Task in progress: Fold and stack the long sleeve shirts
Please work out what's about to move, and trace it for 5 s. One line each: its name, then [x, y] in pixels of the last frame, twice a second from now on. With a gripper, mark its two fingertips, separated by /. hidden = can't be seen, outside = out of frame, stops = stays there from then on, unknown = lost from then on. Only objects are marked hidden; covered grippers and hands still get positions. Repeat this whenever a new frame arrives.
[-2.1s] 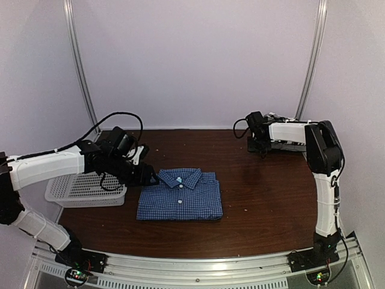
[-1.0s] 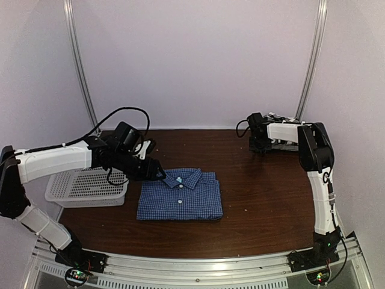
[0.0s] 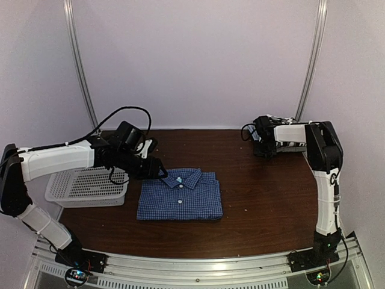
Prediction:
blue checked shirt: [180, 196] [180, 196] [180, 196] [180, 196] [180, 196] [180, 196] [180, 195] [180, 187] [184, 172] [216, 136] [250, 139]
black and white plaid shirt: [279, 132] [266, 141] [253, 150] stops
grey folded shirt: [277, 139] [264, 148] [251, 157] stops
robot's left gripper: [155, 176]/[167, 175] [154, 181]/[166, 180] [142, 190]/[154, 188] [141, 190]/[154, 189] [144, 190]/[158, 192] [138, 199]/[153, 200] [145, 200]/[155, 200] [153, 197]/[154, 197] [158, 171]/[159, 171] [190, 133]/[191, 133] [231, 137]/[232, 137]
robot's right gripper: [262, 154]/[262, 154] [238, 167]/[238, 167] [225, 172]/[225, 172] [218, 170]/[225, 170] [215, 186]/[226, 186] [212, 193]/[223, 192] [207, 198]/[217, 198] [208, 190]/[208, 190] [201, 161]/[201, 161] [242, 128]/[242, 128] [274, 131]/[275, 131]

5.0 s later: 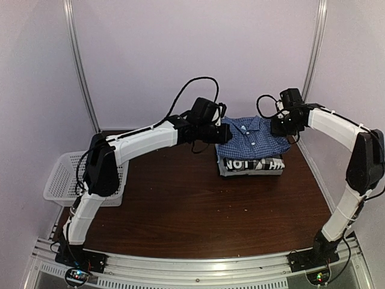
blue checked shirt: [251, 139] [257, 142] [254, 148] [253, 149] [253, 149] [253, 149] [254, 148] [269, 146] [283, 143] stops
black and white plaid shirt: [251, 150] [251, 150] [251, 152] [251, 152] [251, 152] [251, 152] [252, 152] [267, 149] [281, 146] stops
grey folded shirt: [249, 158] [249, 158] [249, 158] [249, 158] [249, 158] [249, 158] [251, 158] [266, 154] [279, 151] stops
robot's left gripper: [231, 137]/[232, 137] [234, 141]/[235, 141] [219, 152]/[227, 151] [197, 146]/[211, 143] [165, 140]/[182, 136] [148, 146]/[165, 141] [148, 148]/[166, 143] [150, 148]/[167, 143] [152, 150]/[169, 145] [151, 148]/[170, 143] [151, 141]/[171, 137]
robot's right gripper: [274, 131]/[275, 131] [281, 135]/[281, 135] [279, 140]/[291, 143] [256, 133]/[273, 133] [205, 141]/[225, 138] [189, 159]/[209, 157] [195, 166]/[214, 164] [213, 158]/[232, 158] [231, 155]/[249, 157] [227, 146]/[246, 147] [214, 123]/[235, 124]

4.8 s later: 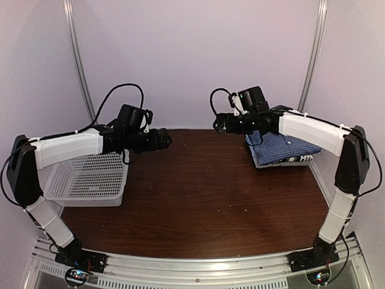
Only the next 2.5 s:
robot's left gripper: [151, 145]/[171, 140] [144, 125]/[164, 122] [134, 130]/[156, 130] stops
robot's right gripper: [215, 126]/[236, 127] [232, 120]/[253, 122] [252, 128]/[273, 131] [263, 122]/[283, 128] stops

